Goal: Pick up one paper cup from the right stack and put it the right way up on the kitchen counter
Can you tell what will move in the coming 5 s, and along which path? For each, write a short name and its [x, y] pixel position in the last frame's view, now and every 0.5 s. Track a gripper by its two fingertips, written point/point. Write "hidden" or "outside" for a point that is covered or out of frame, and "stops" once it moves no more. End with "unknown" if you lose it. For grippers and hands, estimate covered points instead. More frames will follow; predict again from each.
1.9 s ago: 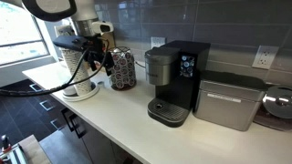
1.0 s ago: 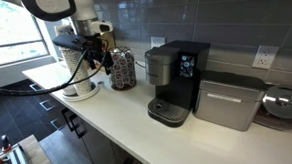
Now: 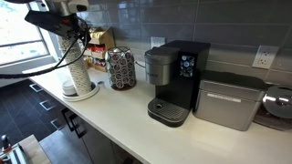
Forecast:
gripper: [86, 47]/[69, 39] [84, 45]/[67, 37] [79, 37]/[59, 30] [74, 35]/[53, 29] [75, 35]/[54, 29] [73, 35]/[52, 30] [69, 36]/[48, 32] [69, 35]/[48, 33] [73, 35]/[53, 34] [73, 33]/[55, 33] [72, 31]/[58, 31]

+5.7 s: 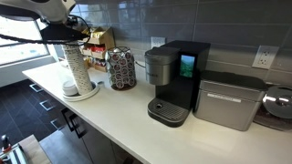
patterned paper cup: [68, 41] [68, 41] [68, 41] [67, 38] [66, 33] [64, 29] [60, 18] [57, 12] [62, 16] [72, 25] [80, 32]
gripper: [71, 27]/[58, 27] [71, 29]/[57, 28] [70, 29]/[56, 29] [69, 28]/[56, 27] [68, 21]/[53, 21] [67, 22]/[53, 22] [63, 11]/[49, 10] outside [65, 2]/[51, 3] [73, 11]/[59, 13] [79, 16]/[66, 18]

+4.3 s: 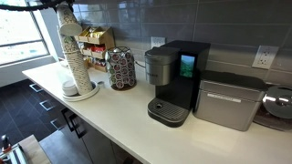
patterned paper cup: [68, 21] [76, 29] [84, 45] [90, 80] [87, 87] [93, 100] [98, 105] [98, 109] stops
gripper: [73, 12]/[59, 13] [72, 11]/[58, 12] [94, 37]/[81, 40] [97, 72]/[84, 74] [96, 77]/[83, 78] [98, 94]/[86, 95] [104, 97]/[93, 99] [106, 97]/[91, 101] [107, 97]/[91, 101] [111, 92]/[95, 94] [108, 100]/[91, 96]

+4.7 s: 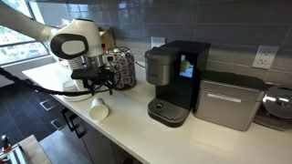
patterned paper cup: [99, 110] [99, 110] [99, 110] [99, 110] [98, 109] [97, 107] [95, 101] [94, 96] [97, 97] [97, 98] [94, 99]
gripper: [111, 94]/[94, 95] [106, 103]/[90, 97] [100, 108]/[87, 97] [97, 109]/[87, 96] [96, 108]/[88, 96] [94, 104]/[91, 100] [91, 97]/[90, 96] [88, 93]/[87, 93] [92, 91]/[90, 91] [93, 93]/[92, 93] [98, 90]/[89, 91]

